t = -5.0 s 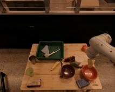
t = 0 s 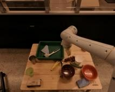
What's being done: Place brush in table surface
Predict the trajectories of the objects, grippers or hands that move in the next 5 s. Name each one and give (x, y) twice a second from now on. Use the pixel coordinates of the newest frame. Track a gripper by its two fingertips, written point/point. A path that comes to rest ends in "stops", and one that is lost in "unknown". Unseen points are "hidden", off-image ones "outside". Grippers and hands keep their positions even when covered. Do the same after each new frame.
robot's right gripper: (68, 55)/(62, 45) (67, 53)/(60, 43) (65, 52)/(59, 43) (64, 51)/(57, 42) (63, 50)/(57, 41) (63, 50)/(56, 41) (61, 50)/(55, 41) (61, 49)/(55, 42) (61, 49)/(54, 42) (61, 50)/(54, 42) (60, 50)/(53, 42)

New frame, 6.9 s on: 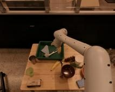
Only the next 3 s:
robot's right gripper: (58, 52)/(51, 45) (56, 54)/(51, 46) (55, 55)/(50, 47) (55, 56)/(50, 49) (56, 57)/(51, 49) (56, 57)/(51, 49) (56, 57)/(51, 50)

